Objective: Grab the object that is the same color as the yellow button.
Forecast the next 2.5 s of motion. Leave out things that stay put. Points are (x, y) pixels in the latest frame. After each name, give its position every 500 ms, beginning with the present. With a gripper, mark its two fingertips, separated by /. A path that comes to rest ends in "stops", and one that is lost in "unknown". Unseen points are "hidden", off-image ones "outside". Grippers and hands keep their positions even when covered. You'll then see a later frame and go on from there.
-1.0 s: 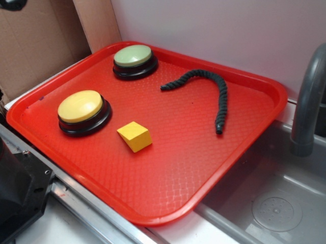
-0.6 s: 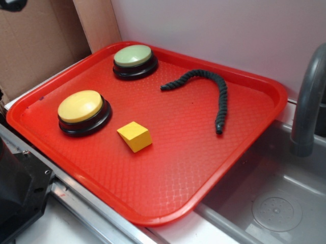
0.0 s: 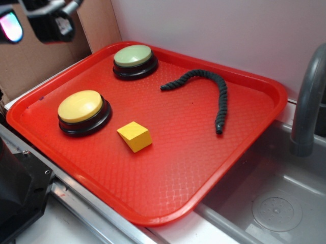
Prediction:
yellow wedge block: (135, 136) (135, 136) (135, 136) (135, 136) (132, 122) (123, 88)
robot's right gripper: (23, 46)/(62, 44) (71, 96)/(118, 82) (113, 132)/(156, 118) (124, 154)/(165, 140) (128, 150)/(159, 139) (120, 102)/(153, 103)

